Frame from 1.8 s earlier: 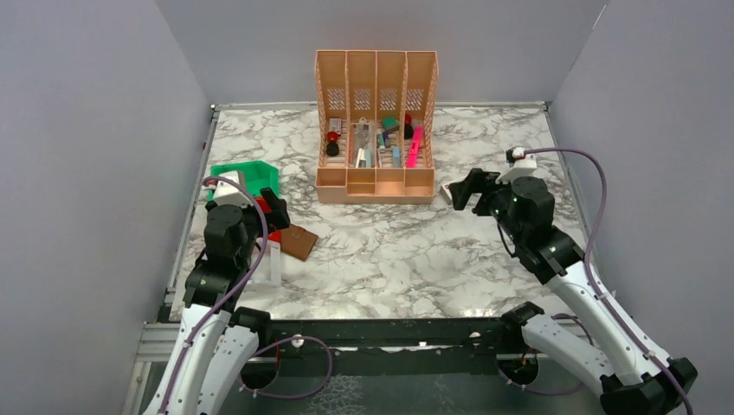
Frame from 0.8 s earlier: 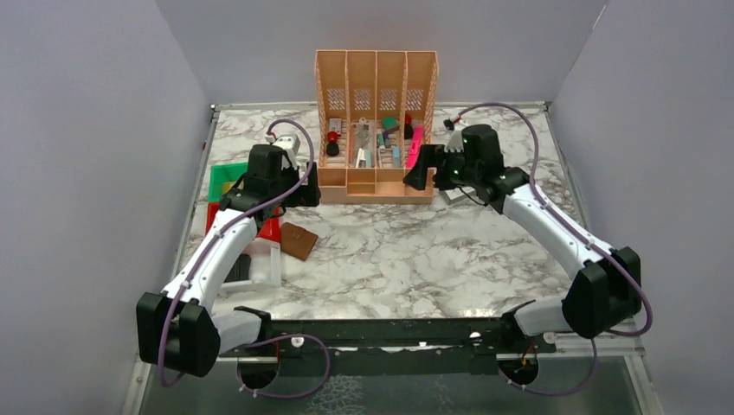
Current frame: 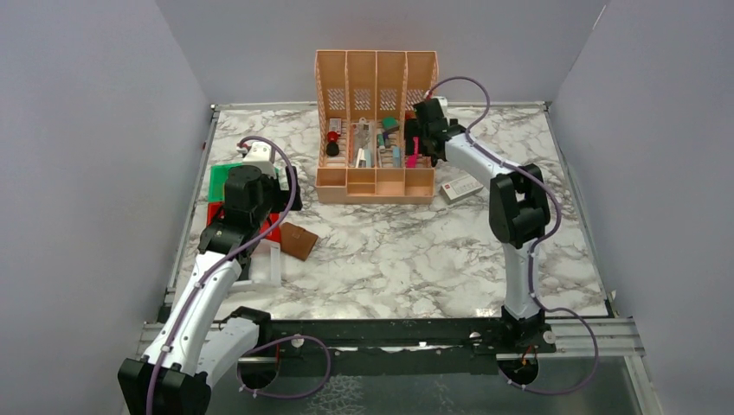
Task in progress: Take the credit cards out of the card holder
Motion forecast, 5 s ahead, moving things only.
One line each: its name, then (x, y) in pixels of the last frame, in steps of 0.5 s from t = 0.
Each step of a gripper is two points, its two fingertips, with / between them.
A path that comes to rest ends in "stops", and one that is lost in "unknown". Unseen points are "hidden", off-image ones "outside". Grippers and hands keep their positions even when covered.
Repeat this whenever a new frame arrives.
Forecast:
small white box: (461, 188) (462, 188) hidden hidden hidden hidden hidden hidden (477, 174) stops
robot's left gripper: (263, 187)/(298, 187) (265, 189)/(299, 189) (260, 191)/(295, 189) (254, 200)/(286, 193) (267, 211)/(297, 203) (271, 218)/(301, 210) (272, 213)/(302, 204) (270, 208)/(301, 200) (266, 209)/(297, 200) (267, 195)/(297, 187) (269, 180)/(298, 173)
robot's right gripper: (415, 148)/(444, 149) (430, 130)/(459, 134) (437, 158)/(466, 165) (440, 192)/(468, 202) (438, 183)/(466, 192) (454, 177)/(482, 188) (434, 187)/(458, 194) (371, 208)/(394, 207) (347, 196)/(371, 195) (356, 202)/(380, 199) (375, 206)/(401, 201)

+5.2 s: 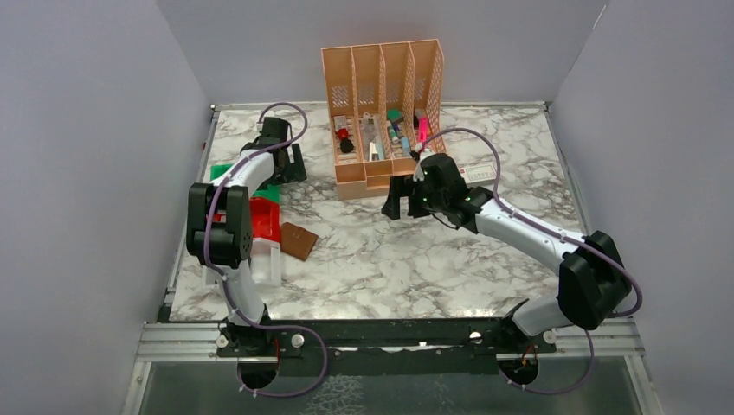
brown leather card holder: (298, 242) (297, 241) (308, 254) (322, 272) (337, 291) (342, 297) stops
green bin: (244, 183) (252, 187) (280, 202) (310, 217) (350, 228) (375, 230) (385, 227) (394, 222) (407, 216) (425, 216) (430, 212)
red bin: (243, 222) (246, 225) (261, 233) (276, 242) (309, 246) (331, 246) (341, 243) (350, 238) (364, 232) (382, 226) (386, 218)
white bin: (244, 264) (241, 267) (241, 269) (242, 269) (269, 266) (289, 266) (298, 262) (307, 256) (322, 247) (338, 237) (340, 225)
robot's left gripper: (268, 186)/(298, 180) (278, 193)/(303, 189) (310, 216)/(335, 217) (329, 240)/(354, 243) (369, 252)/(392, 263) (399, 239)/(423, 256) (336, 191)/(370, 197) (273, 210)/(306, 200) (276, 213)/(309, 203) (308, 225)/(337, 219) (319, 213)/(346, 207)
robot's right gripper: (383, 211)/(410, 206) (391, 219)/(419, 214) (393, 221)/(421, 216) (396, 222)/(425, 218) (431, 210)/(460, 216) (430, 211)/(457, 217) (395, 221)/(417, 220) (389, 205)/(414, 202) (415, 195)/(440, 197) (427, 209)/(452, 214) (417, 205)/(441, 210)

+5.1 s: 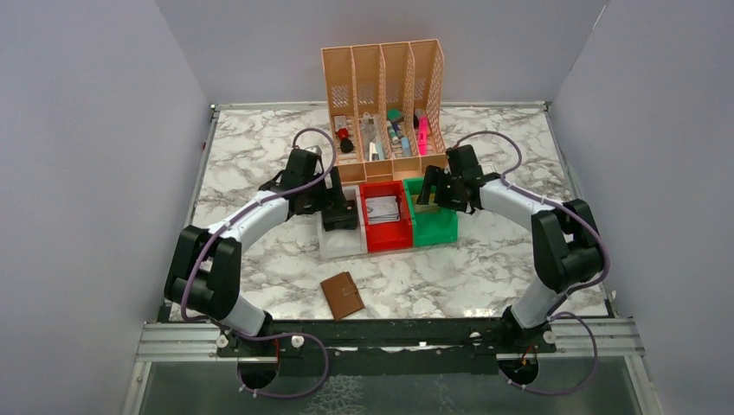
brown leather card holder: (342, 295) (342, 295) (342, 295) (342, 295) (342, 295) (341, 295) (345, 294) (380, 281) (406, 274) (392, 284) hidden
robot's left gripper: (320, 207)/(347, 201) (315, 203)/(344, 198) (287, 214)/(318, 204) (282, 227)/(311, 214) (295, 255)/(320, 239) (312, 280)/(330, 267) (328, 285)/(342, 277) (328, 276)/(348, 267) (323, 271)/(348, 263) (316, 271)/(341, 263) (317, 272)/(342, 262)
robot's right gripper: (417, 202)/(441, 207) (419, 197)/(446, 202) (419, 216)/(443, 216) (369, 284)/(385, 274) (354, 302)/(370, 296) (348, 299)/(358, 297) (352, 300)/(355, 300) (391, 273)/(393, 273) (418, 275)/(419, 275) (370, 295)/(379, 290) (386, 287)/(403, 279)

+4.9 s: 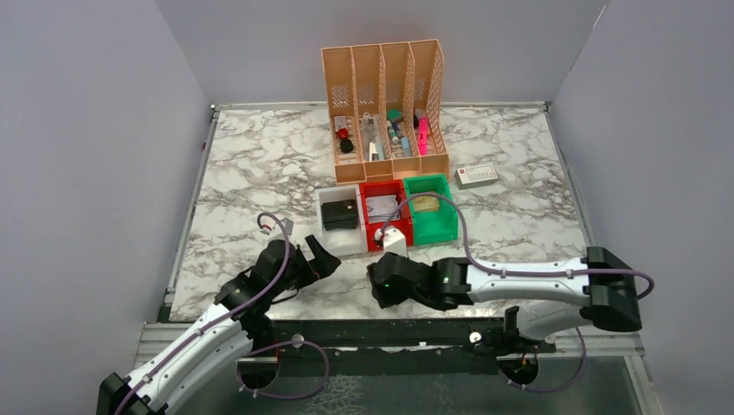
robot's left gripper: (315, 271)/(340, 262) (330, 284)/(357, 280) (365, 283)/(391, 286) (375, 286)/(390, 289) (379, 285)/(388, 288) (373, 284)/(382, 287) (370, 283)/(379, 284) (356, 281)/(359, 281) (358, 278)/(379, 280) (375, 285)/(397, 290) (366, 289)/(379, 292)
robot's right gripper: (374, 291)/(391, 282) (403, 281)/(420, 278) (398, 283)/(411, 280) (395, 282)/(405, 281) (401, 281)/(402, 281) (399, 281)/(399, 281) (396, 280)/(396, 280) (402, 285)/(402, 285) stops

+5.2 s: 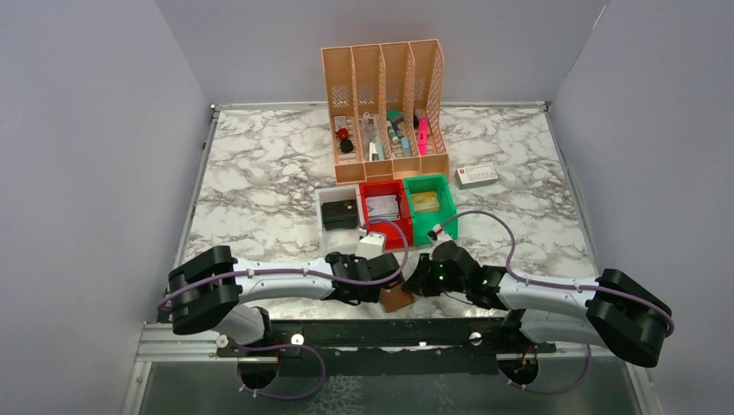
brown leather card holder: (392, 289) (392, 290) (394, 288) (397, 287) (395, 283) (392, 279) (391, 284) (380, 283) (376, 284) (382, 290) (380, 289)
robot's left gripper: (364, 291)/(374, 293) (370, 292)/(370, 292) (376, 285)/(376, 285) (381, 283)/(381, 283) (383, 283)/(383, 283) (376, 281)/(376, 281) (359, 285)/(359, 285) (357, 284)/(357, 284) (377, 277)/(377, 277) (374, 281)/(374, 281) (343, 290)/(343, 290)
robot's right gripper: (405, 286)/(406, 286) (405, 286)/(409, 286) (396, 281)/(408, 277) (385, 290)/(400, 281) (388, 290)/(403, 283) (400, 279)/(404, 278) (412, 282)/(412, 282) (416, 294)/(420, 294) (413, 287)/(421, 286) (407, 286)/(418, 283) (382, 296)/(392, 292)

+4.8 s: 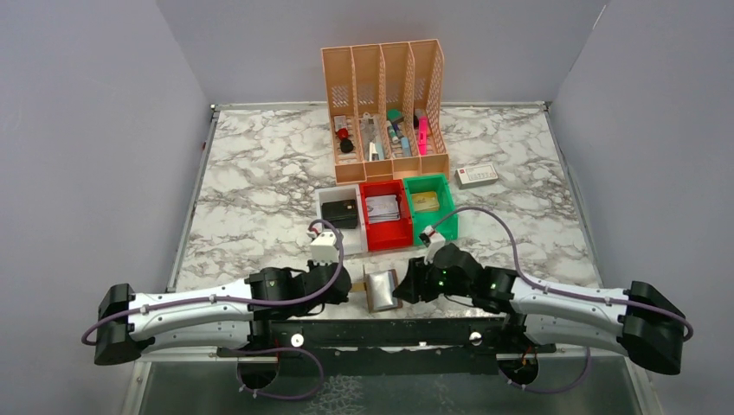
robot's left gripper: (350, 285)/(350, 285) (341, 293)/(341, 293) (339, 295)/(339, 295) (338, 296)/(338, 296) (338, 297)/(338, 297) (331, 295)/(345, 295) (355, 284)/(363, 284) (359, 288)/(363, 288) (364, 292)/(366, 292) stops
robot's right gripper: (393, 293)/(403, 289) (379, 294)/(389, 290) (380, 295)/(392, 291) (369, 300)/(379, 296) (349, 308)/(358, 302) (356, 312)/(362, 309) (364, 308)/(366, 307) (371, 306)/(373, 305) (380, 289)/(385, 288) (382, 284)/(389, 282) (385, 285)/(395, 282)

